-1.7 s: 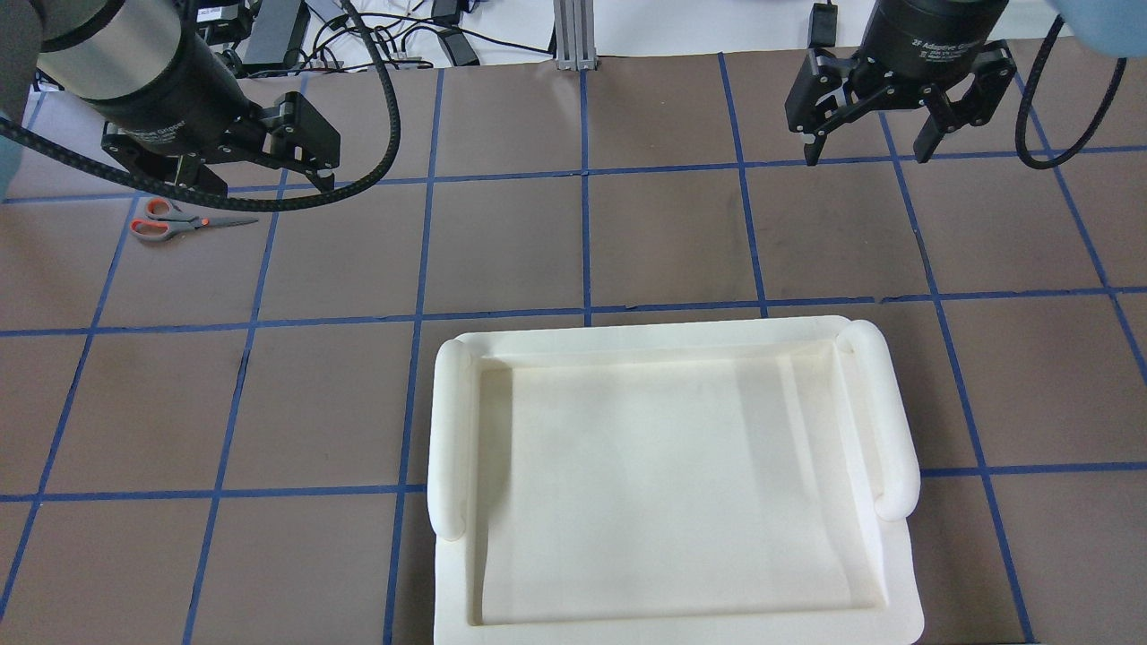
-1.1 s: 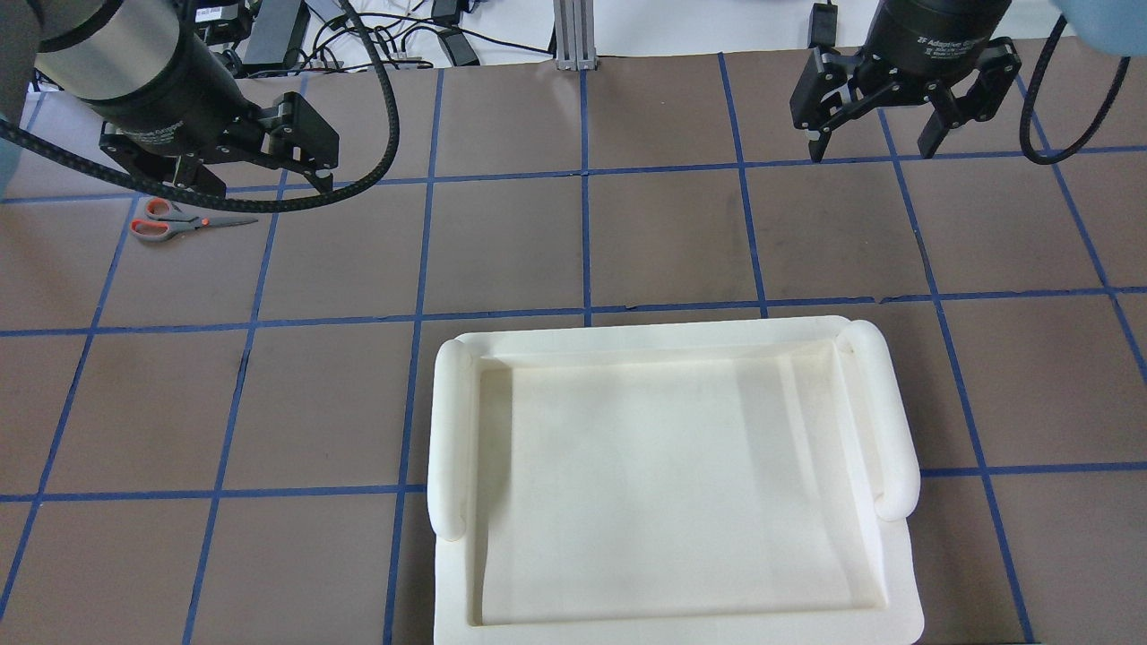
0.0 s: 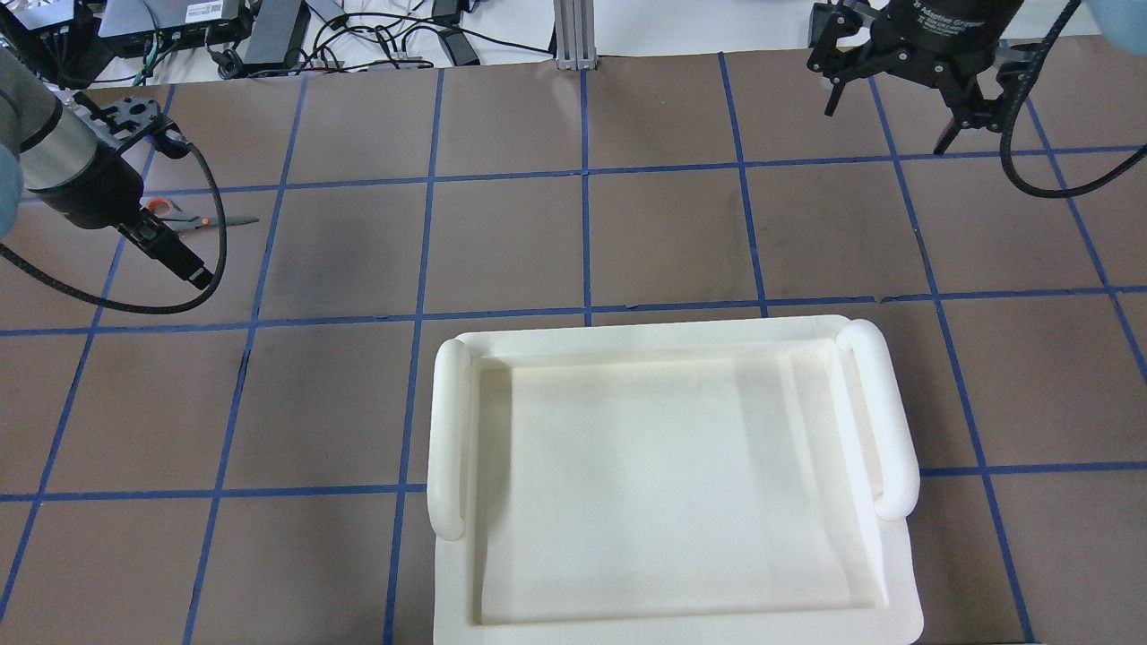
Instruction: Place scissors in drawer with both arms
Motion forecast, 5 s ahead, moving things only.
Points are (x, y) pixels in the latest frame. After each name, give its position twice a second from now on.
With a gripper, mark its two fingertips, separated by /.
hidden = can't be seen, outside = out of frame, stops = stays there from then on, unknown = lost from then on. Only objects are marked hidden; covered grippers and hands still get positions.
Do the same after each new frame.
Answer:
robot's left gripper: (172, 249)/(213, 283) (185, 200)/(190, 254) (181, 185)/(170, 237) (189, 201)/(174, 249) (193, 205)/(178, 252) (197, 213)/(184, 253) (198, 221)/(189, 248) (191, 215)/(187, 232) (189, 203)/(185, 222) (206, 194)/(202, 213) (202, 199)/(196, 221)
robot's right gripper: (834, 110)/(933, 146) (763, 122)/(840, 177) (676, 169)/(731, 227) (633, 212)/(670, 270) (611, 252)/(641, 307) (615, 280)/(644, 331) (614, 288)/(642, 338) (616, 295)/(644, 344) (618, 301)/(645, 349) (619, 304)/(643, 353) (622, 312)/(645, 360)

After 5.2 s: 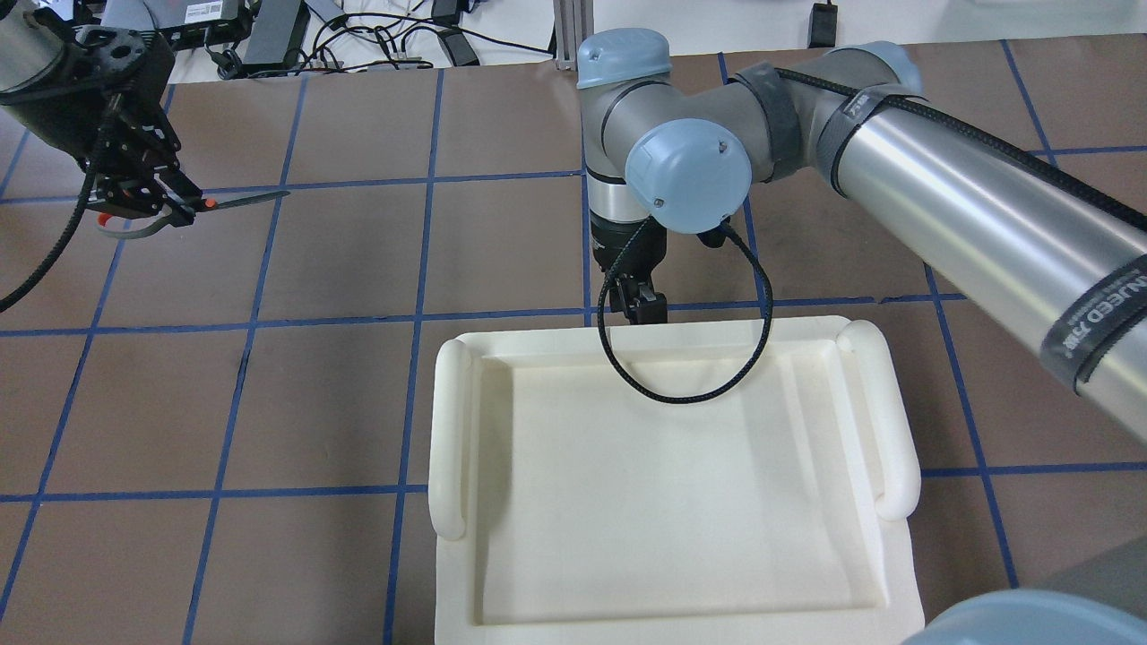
orange-handled scissors: (183, 208) (185, 209) (189, 210) (196, 210) (217, 209) (245, 208) (257, 208) (260, 210) (267, 215) (275, 219) (277, 220)
wooden drawer with white handle: hidden hidden hidden (634, 416) (634, 405) (634, 390) (634, 372) (634, 358) (634, 347) (634, 339) (634, 333)
robot's left gripper: (200, 203)/(193, 225) (203, 205)/(196, 228) (206, 206)/(199, 228) (212, 206)/(205, 229) (235, 204)/(229, 226) (263, 202)/(257, 225) (275, 204)/(269, 226) (276, 205)/(270, 227) (285, 209)/(280, 231) (292, 216)/(287, 237) (293, 216)/(287, 238)
robot's right gripper: (622, 313)/(646, 360) (622, 312)/(647, 359) (621, 312)/(646, 358) (624, 286)/(651, 335) (623, 267)/(651, 316) (624, 252)/(653, 302) (624, 237)/(654, 286) (622, 227)/(652, 275) (620, 216)/(651, 263) (621, 210)/(653, 256) (621, 199)/(656, 245)

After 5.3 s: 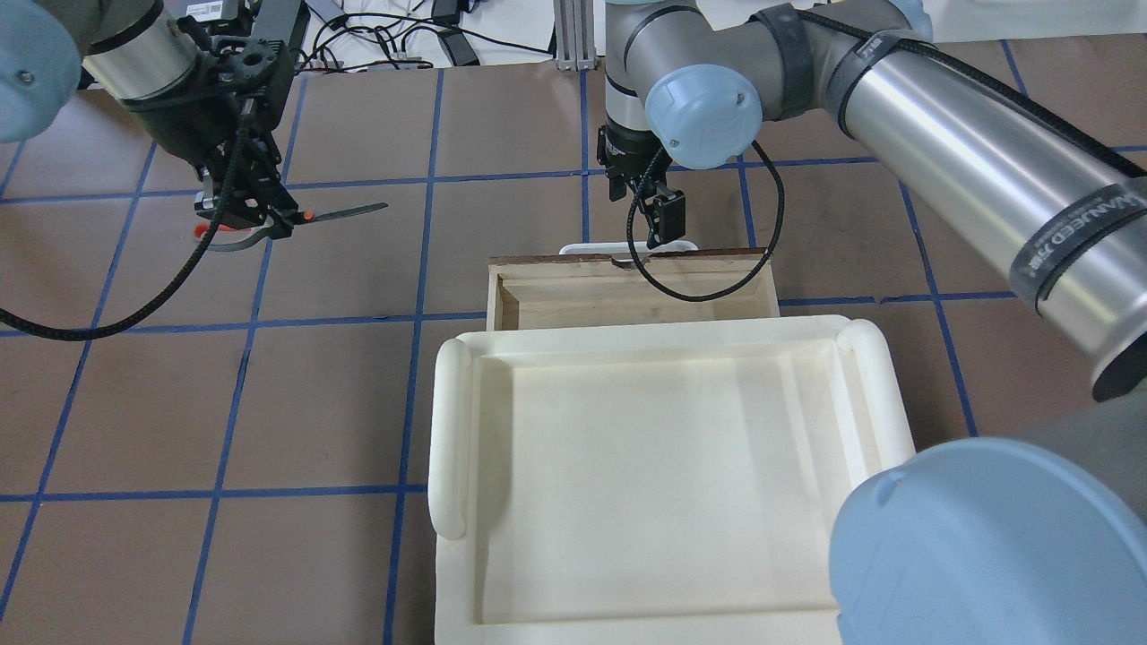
orange-handled scissors: (278, 220) (284, 222) (291, 221) (308, 217) (315, 217) (318, 217) (320, 217) (327, 218) (353, 220) (425, 224) (503, 238)
wooden drawer with white handle: (634, 333) (634, 333) (634, 333) (634, 333) (634, 333) (634, 329) (634, 316) (634, 305) (634, 296) stops
robot's left gripper: (294, 216)/(289, 238) (300, 216)/(294, 238) (306, 216)/(301, 238) (325, 212)/(321, 234) (331, 212)/(327, 233) (333, 213)/(329, 234) (335, 214)/(331, 235) (338, 213)/(335, 234) (364, 217)/(360, 239) (438, 220)/(437, 241) (510, 231)/(511, 252)
robot's right gripper: (621, 200)/(656, 246) (628, 196)/(662, 243) (634, 199)/(663, 247) (634, 209)/(662, 256) (634, 213)/(662, 259) (635, 207)/(666, 252) (633, 198)/(665, 243) (632, 187)/(665, 232) (634, 181)/(668, 225) (632, 169)/(668, 213) (648, 136)/(698, 177)

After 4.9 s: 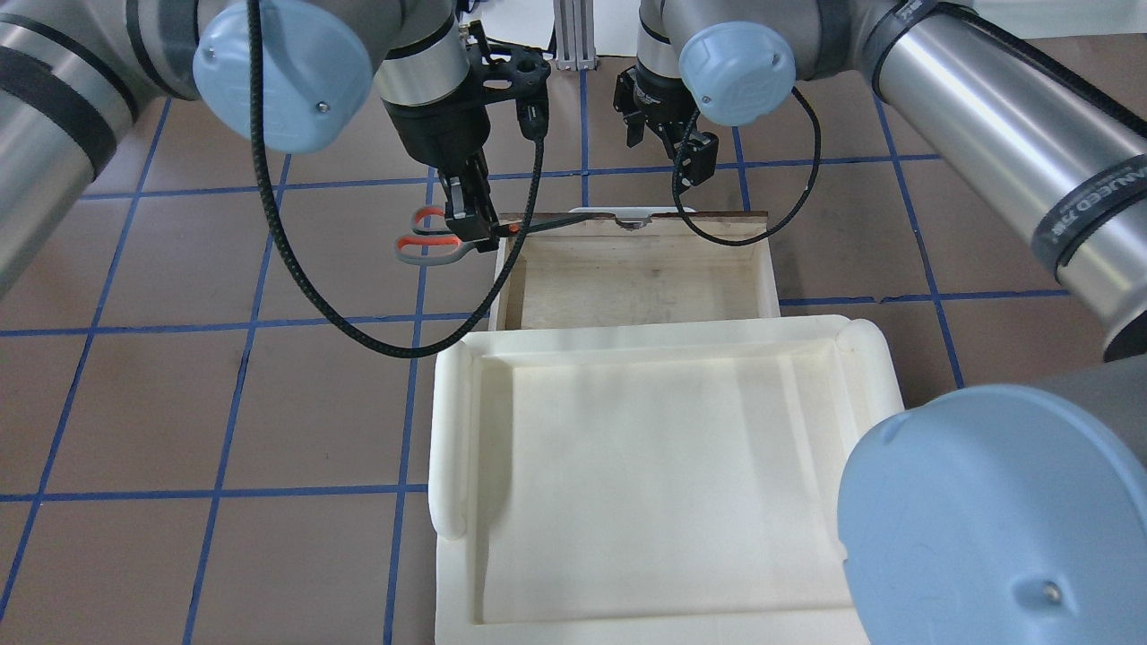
orange-handled scissors: (484, 231) (557, 257) (599, 279) (621, 300) (624, 309) (631, 313) stops
robot's left gripper: (490, 228)/(491, 249) (568, 245)/(570, 267) (616, 281)/(619, 302) (632, 297)/(635, 318) (635, 304)/(638, 325) (642, 311)/(645, 332) (641, 305)/(647, 340) (603, 248)/(624, 309) (421, 187)/(465, 235) (260, 160)/(345, 184) (226, 180)/(325, 176)
robot's right gripper: (639, 147)/(682, 190) (687, 123)/(759, 147) (703, 131)/(786, 141) (709, 138)/(793, 135) (727, 135)/(811, 132) (730, 135)/(814, 132) (731, 135)/(815, 133) (731, 138)/(816, 137) (727, 143)/(812, 142) (710, 142)/(796, 142) (706, 131)/(795, 133)

